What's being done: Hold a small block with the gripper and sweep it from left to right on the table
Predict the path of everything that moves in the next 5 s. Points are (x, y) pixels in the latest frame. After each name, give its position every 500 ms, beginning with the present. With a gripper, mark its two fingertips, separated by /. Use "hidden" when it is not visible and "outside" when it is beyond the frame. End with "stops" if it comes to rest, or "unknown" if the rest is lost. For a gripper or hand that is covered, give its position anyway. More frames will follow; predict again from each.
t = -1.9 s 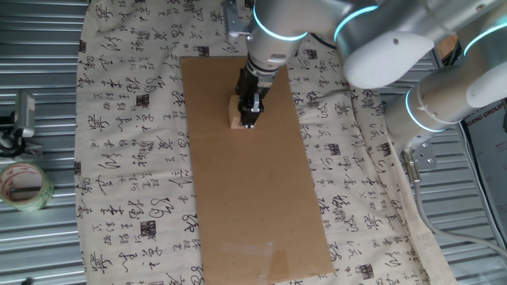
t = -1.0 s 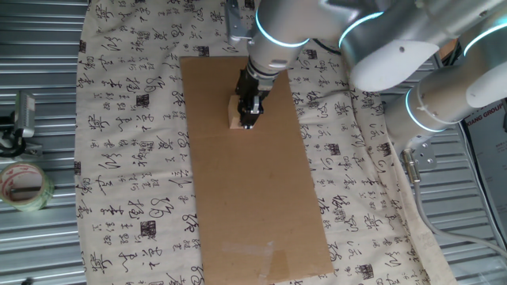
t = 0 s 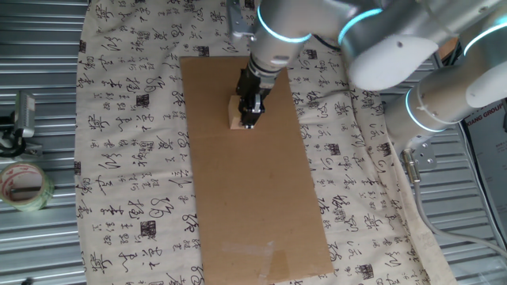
gripper: (241, 125)/(238, 105) (241, 124)/(238, 104) (241, 124)/(238, 104) (242, 128)/(238, 99) (243, 129)/(238, 95) (243, 129)/(238, 95) (243, 129)/(238, 95) (245, 127)/(241, 96) (246, 127)/(241, 96) (248, 128)/(244, 92) (253, 127)/(248, 90)

